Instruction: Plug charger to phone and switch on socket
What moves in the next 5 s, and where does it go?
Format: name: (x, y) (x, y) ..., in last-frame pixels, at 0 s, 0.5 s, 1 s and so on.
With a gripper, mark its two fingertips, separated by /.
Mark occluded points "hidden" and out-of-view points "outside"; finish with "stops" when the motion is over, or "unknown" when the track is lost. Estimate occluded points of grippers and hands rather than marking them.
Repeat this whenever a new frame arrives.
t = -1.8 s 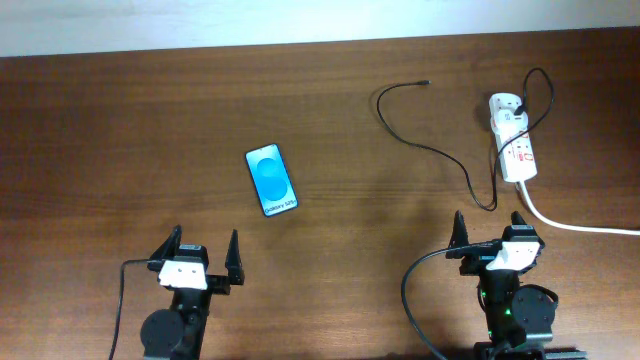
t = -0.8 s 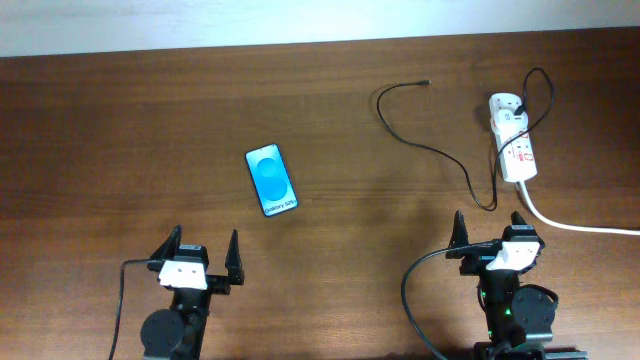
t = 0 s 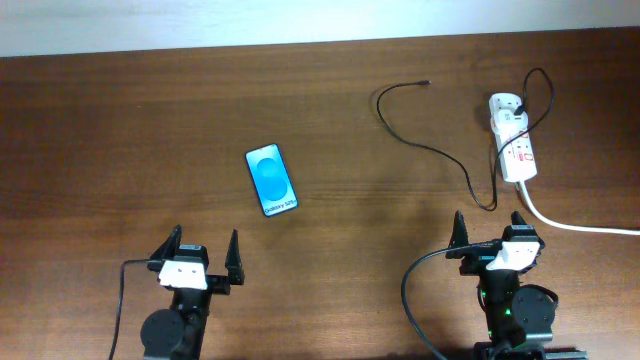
robot's left gripper: (180, 229)/(233, 232) (180, 229)/(233, 232) (180, 229)/(232, 231) (180, 229)/(232, 231) (180, 229)/(232, 231) (180, 229)/(232, 231) (176, 229)/(229, 229) (210, 168)/(261, 169) (222, 199)/(269, 187) (229, 203)/(276, 192) (229, 204)/(276, 191)

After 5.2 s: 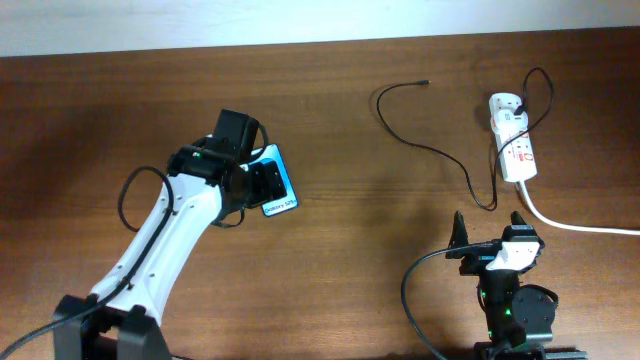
robot's left gripper: (229, 207)/(275, 190) (238, 224)/(281, 206) (249, 222)/(292, 206) (250, 221)/(293, 204) (250, 221)/(293, 204) (250, 221)/(293, 204) (250, 221)/(293, 204) (249, 219)/(292, 203) (242, 200)/(285, 181) (240, 200)/(283, 181) (242, 186)/(284, 167)

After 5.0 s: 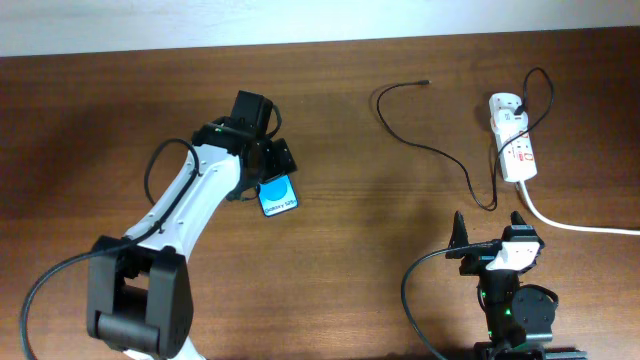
blue-screen smartphone: (272, 180) (272, 180) (272, 180) (270, 182) (270, 182) (277, 181) (289, 181) (313, 175) (323, 171) stops
robot's left gripper: (242, 186)/(284, 167) (249, 182)/(290, 169) (251, 184)/(291, 172) (249, 194)/(290, 181) (256, 192)/(288, 182) (268, 197)/(301, 184) (267, 190)/(303, 176) (300, 188)/(332, 167) (311, 184)/(340, 159) stops
robot's right gripper: (459, 213)/(512, 213) (459, 213)/(512, 213) (459, 213)/(512, 213) (459, 213)/(512, 213) (459, 213)/(512, 213) (459, 213)/(512, 213) (459, 213)/(512, 213) (459, 213)/(512, 213) (459, 213)/(512, 213) (459, 213)/(512, 213) (425, 226)/(448, 222)

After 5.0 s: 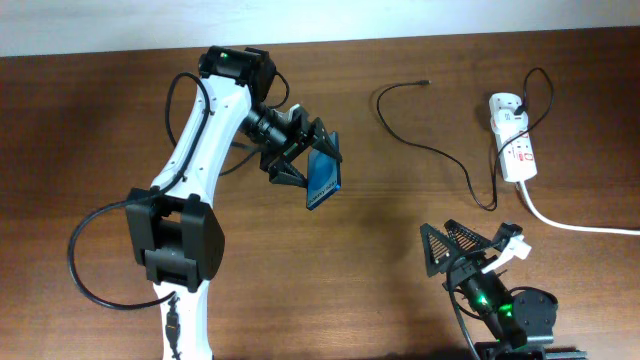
blue-screen smartphone: (323, 171) (323, 170) (324, 168) (324, 168) (324, 167) (322, 166) (320, 164) (328, 160) (362, 169) (382, 182) (336, 176)
robot's left gripper: (312, 183)/(340, 159) (312, 182)/(340, 158) (312, 181)/(340, 157) (312, 181)/(340, 157) (313, 180)/(341, 156) (312, 179)/(340, 156) (310, 179)/(338, 155) (293, 163)/(323, 140) (155, 178)/(210, 158) (192, 194)/(230, 165) (279, 207)/(289, 168)
robot's right gripper: (425, 226)/(448, 222) (428, 231)/(463, 242) (422, 197)/(454, 207) (320, 202)/(365, 209) (298, 175)/(326, 186) (307, 166)/(324, 174) (314, 171)/(319, 173) (321, 169)/(322, 169) (365, 171)/(366, 171) (378, 191)/(378, 191) (331, 178)/(331, 178)

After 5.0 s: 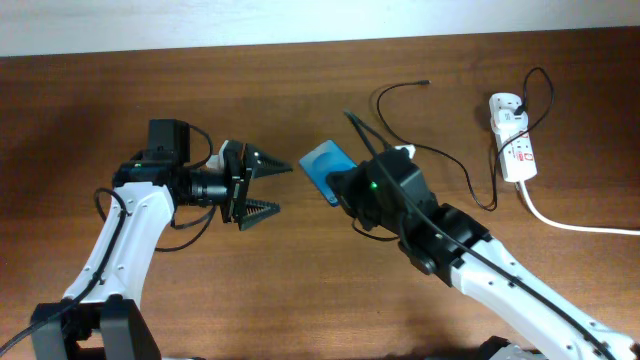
blue-screen smartphone: (336, 176) (301, 183) (293, 187) (289, 181) (281, 180) (288, 174) (295, 168) (302, 162) (307, 164) stops
black charging cable: (470, 140) (470, 140) (470, 140) (470, 140) (470, 140) (470, 140) (470, 140) (470, 140) (470, 140) (470, 141) (477, 163)
robot's left gripper: (279, 207)/(289, 168) (282, 188)/(285, 168) (278, 182)/(281, 170) (280, 179)/(282, 169) (283, 173)/(283, 168) (282, 164)/(282, 163) (288, 153)/(288, 152) (304, 155)/(304, 154) (308, 157)/(308, 156) stops
robot's right gripper: (331, 178)/(331, 178) (296, 188)/(296, 189) (290, 190)/(290, 191) (283, 181)/(283, 181) (277, 180)/(277, 182) (298, 156)/(306, 184) (373, 130)/(392, 158) (424, 77)/(438, 105) (397, 76)/(407, 99) (399, 84)/(401, 88) (413, 169)/(414, 169)

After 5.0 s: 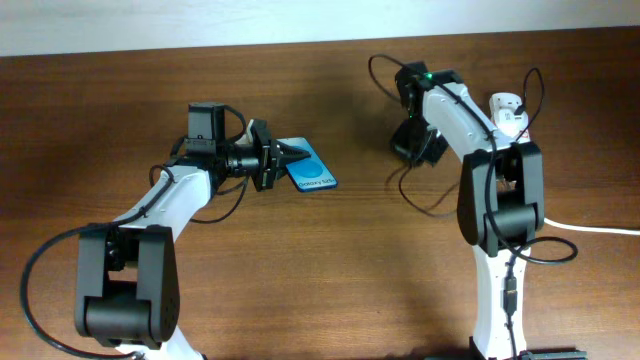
blue-screen smartphone: (307, 165) (306, 166) (306, 166) (306, 166) (304, 162) (297, 142) (304, 129) (313, 137) (308, 131) stops
black charging cable: (477, 163) (469, 177) (467, 181) (465, 181) (465, 181) (466, 185) (451, 194) (441, 182) (437, 184) stops
robot's left gripper: (308, 157)/(308, 156) (309, 157)/(309, 157) (309, 157)/(309, 157) (309, 158)/(310, 157) (310, 157)/(310, 157) (301, 127)/(301, 127) (314, 117)/(314, 117) (322, 124)/(322, 124) (316, 118)/(316, 118) stops
robot's right gripper: (413, 169)/(414, 169) (395, 185)/(420, 192) (363, 189)/(390, 199) (378, 195)/(385, 198) (378, 198)/(379, 199) (381, 197)/(381, 197) (350, 244)/(351, 244) (330, 211)/(330, 211) (320, 216)/(321, 216) (320, 213)/(320, 213) (319, 203)/(320, 203)

